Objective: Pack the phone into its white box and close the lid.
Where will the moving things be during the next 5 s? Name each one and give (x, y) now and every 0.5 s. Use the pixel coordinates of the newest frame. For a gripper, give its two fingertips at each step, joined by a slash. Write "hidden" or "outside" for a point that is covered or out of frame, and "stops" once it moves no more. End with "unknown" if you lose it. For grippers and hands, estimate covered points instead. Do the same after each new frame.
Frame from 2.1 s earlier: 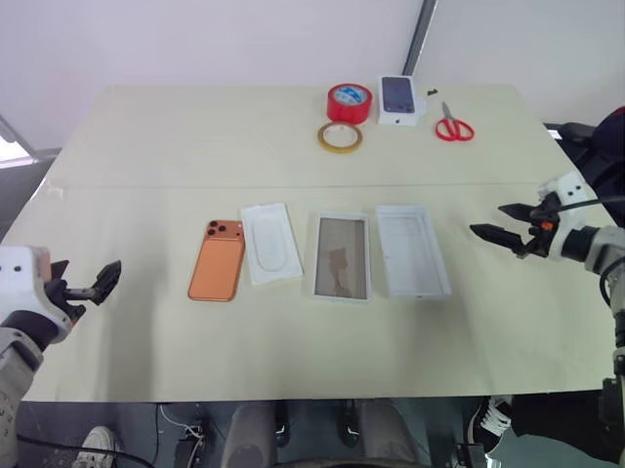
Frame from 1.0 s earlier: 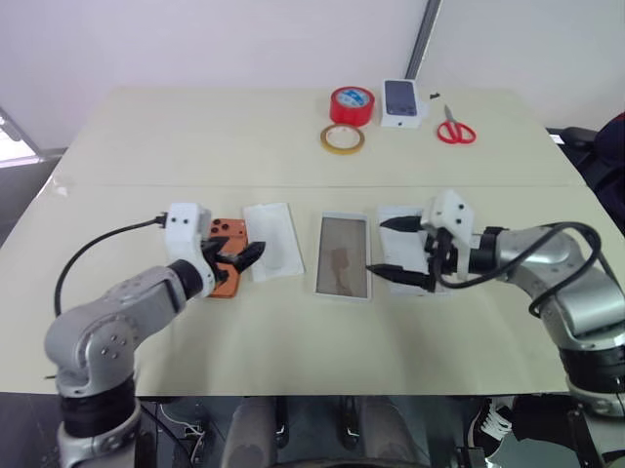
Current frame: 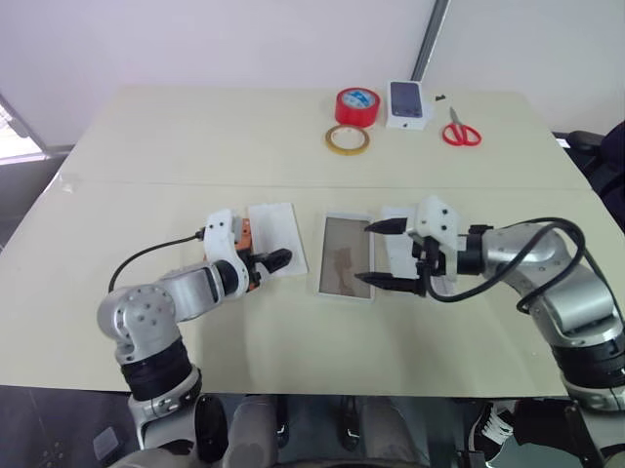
white insert tray: (272, 242) (287, 236) (275, 222) (256, 203) (282, 215) (316, 241) (321, 257) (317, 257) stops
white box base with brown interior: (344, 256) (344, 256) (336, 257) (326, 258) (321, 257) (320, 257) stops
left gripper: (291, 253)/(262, 263) (276, 254)/(277, 262) (261, 236)/(263, 246) (242, 219)/(243, 230) (266, 230)/(267, 245) (301, 252)/(296, 271) (308, 252)/(282, 265) (266, 245)/(239, 239) (248, 285)/(225, 264) (227, 284)/(202, 269) (203, 260)/(169, 265)
right gripper: (355, 275)/(364, 229) (347, 313)/(353, 268) (328, 309)/(334, 280) (309, 304)/(313, 293) (326, 283)/(333, 266) (355, 259)/(366, 228) (346, 247)/(355, 222) (323, 231)/(325, 228) (314, 236)/(316, 233) (305, 241)/(307, 238) (250, 260)/(252, 256)

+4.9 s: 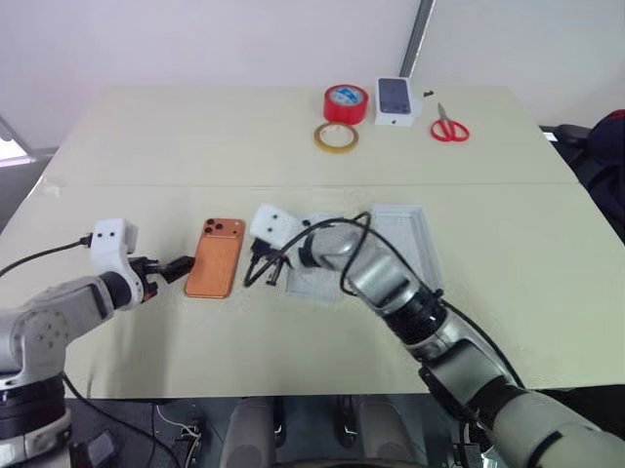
orange phone: (218, 257) (225, 258) (224, 259) (225, 259) (226, 260) (232, 251) (291, 224) (322, 239) (324, 251) stops
left gripper: (194, 259)/(160, 264) (237, 263)/(203, 269) (239, 258)/(206, 269) (240, 253)/(208, 268) (228, 255)/(215, 266) (224, 248)/(219, 255) (282, 220)/(277, 228) (315, 232)/(310, 239) (331, 233)/(304, 244) (308, 223)/(276, 231) (284, 248)/(280, 253)
right gripper: (252, 257)/(254, 254) (241, 269)/(242, 265) (244, 270)/(245, 266) (246, 271)/(247, 267) (248, 271)/(249, 267) (252, 263)/(253, 259) (338, 233)/(339, 230) (373, 251)/(374, 248) (372, 242)/(373, 239) (370, 242)/(371, 239) (356, 257)/(357, 254)

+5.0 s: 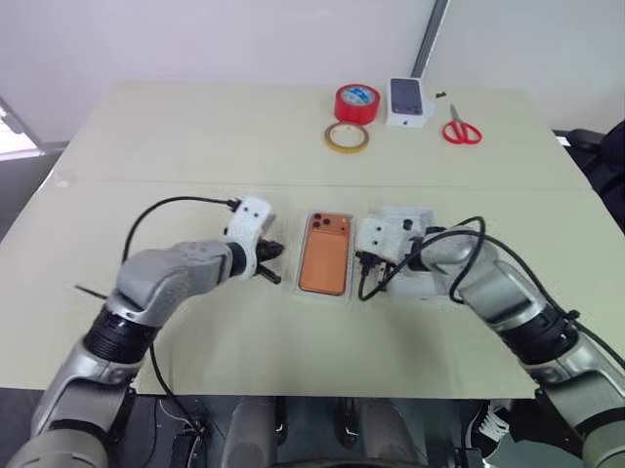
orange phone: (324, 254) (346, 253) (370, 257) (394, 262) (407, 265) (404, 264) stops
white box base with brown interior: (324, 256) (345, 255) (369, 260) (394, 264) (408, 266) (405, 265) stops
white box lid with orange phone picture: (413, 252) (424, 254) (445, 256) (466, 258) (476, 255) (474, 239) (472, 223) (429, 210) (369, 244) (377, 255) (390, 260)
left gripper: (284, 248)/(280, 253) (317, 252)/(314, 255) (337, 256)/(334, 259) (357, 260)/(354, 263) (347, 253)/(344, 256) (336, 259)/(334, 262) (326, 265)/(324, 269) (323, 255)/(321, 259) (340, 247)/(338, 251) (345, 243)/(343, 247) (327, 241)/(324, 245)
right gripper: (356, 257)/(357, 254) (372, 263)/(373, 259) (399, 263)/(400, 259) (425, 263)/(427, 259) (453, 255)/(455, 252) (450, 244)/(452, 241) (447, 233)/(449, 230) (411, 208)/(414, 207) (367, 221)/(372, 225) (398, 221)/(412, 224) (425, 241)/(427, 237)

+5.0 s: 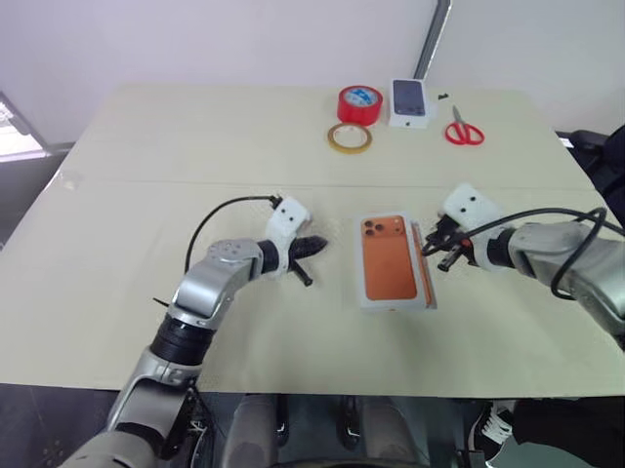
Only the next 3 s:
white box lid with orange phone picture: (390, 260) (394, 260) (409, 261) stops
left gripper: (327, 241)/(324, 245) (361, 262)/(359, 265) (376, 256)/(374, 259) (368, 252)/(366, 255) (342, 236)/(340, 240) (297, 226)/(295, 230) (252, 216)/(250, 219)
right gripper: (425, 241)/(427, 237) (423, 250)/(425, 246) (436, 254)/(438, 250) (439, 251)/(441, 247) (451, 241)/(453, 238) (458, 228)/(460, 224) (464, 214)/(466, 211)

